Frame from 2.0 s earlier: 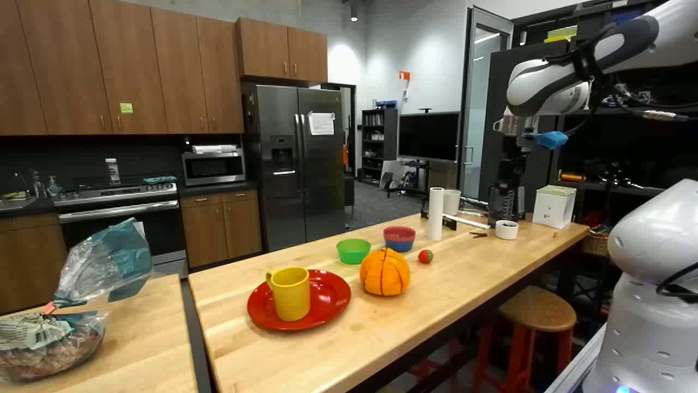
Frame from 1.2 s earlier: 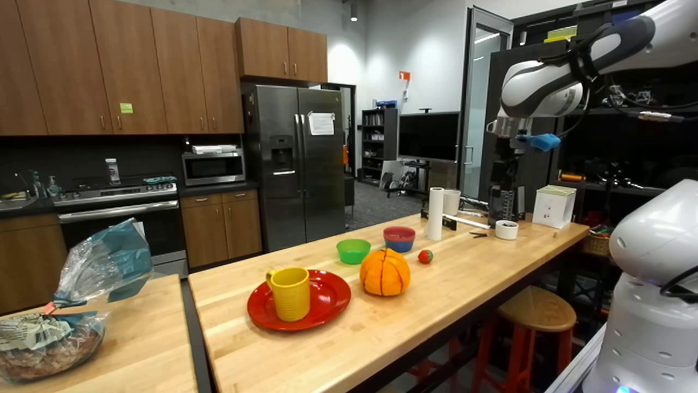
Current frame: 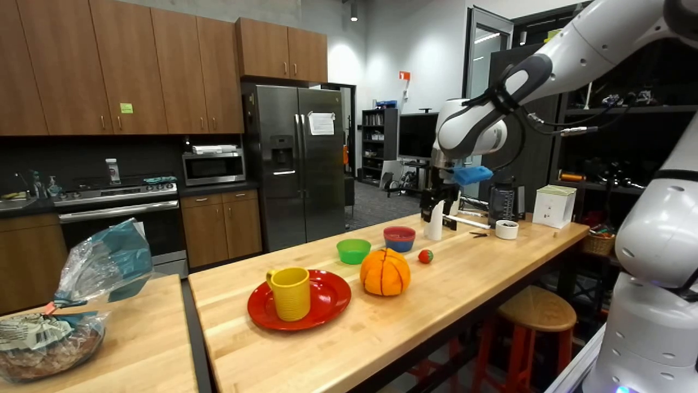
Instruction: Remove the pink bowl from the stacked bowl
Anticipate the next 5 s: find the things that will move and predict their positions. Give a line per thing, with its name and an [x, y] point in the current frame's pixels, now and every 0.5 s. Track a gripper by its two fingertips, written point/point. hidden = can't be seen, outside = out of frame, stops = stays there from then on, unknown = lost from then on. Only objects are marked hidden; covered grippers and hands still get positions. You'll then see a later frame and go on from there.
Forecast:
gripper: [445, 216]/[427, 223] [429, 222]/[410, 227] [430, 217]/[411, 222] [430, 217]/[410, 222] [429, 217]/[410, 222] [423, 220]/[402, 223] [420, 226]/[399, 229] [418, 231]/[400, 233] [414, 231]/[405, 232] [412, 232]/[411, 232] [412, 231]/[411, 232]

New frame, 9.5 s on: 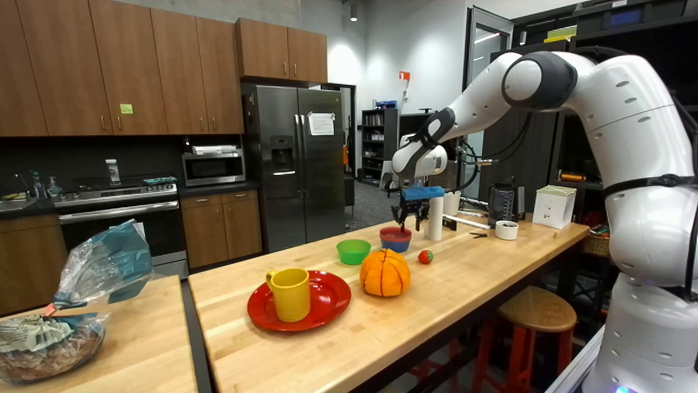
pink bowl: [396, 236] [395, 236] [394, 236] [393, 236] [392, 235] [392, 234] [392, 233] [391, 228] [398, 224] [411, 225] [425, 227]
gripper: [417, 231]/[404, 232] [420, 230]/[398, 232] [416, 233]/[401, 234] [409, 234]/[407, 234] [408, 233]/[407, 233] [406, 229]/[406, 229] [406, 227]/[406, 227] [405, 223]/[404, 223] [413, 218]/[412, 218] [425, 219]/[424, 219] [441, 221]/[440, 221]

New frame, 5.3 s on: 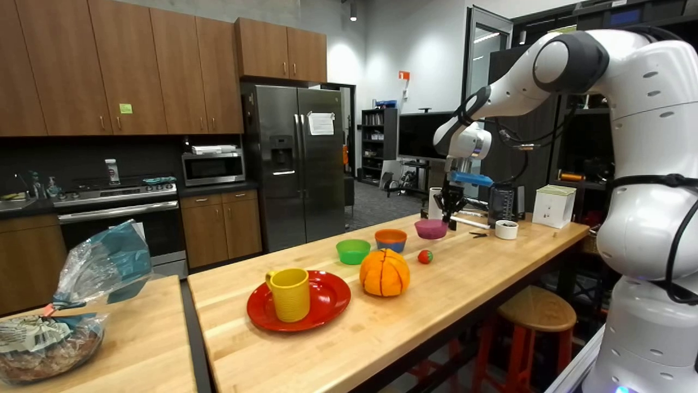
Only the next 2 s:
pink bowl: [431, 229] [438, 237] [440, 242] stops
gripper: [447, 223]/[446, 223] [454, 230]/[453, 230] [456, 238]/[456, 238] [461, 237]/[451, 237] [460, 226]/[441, 226]

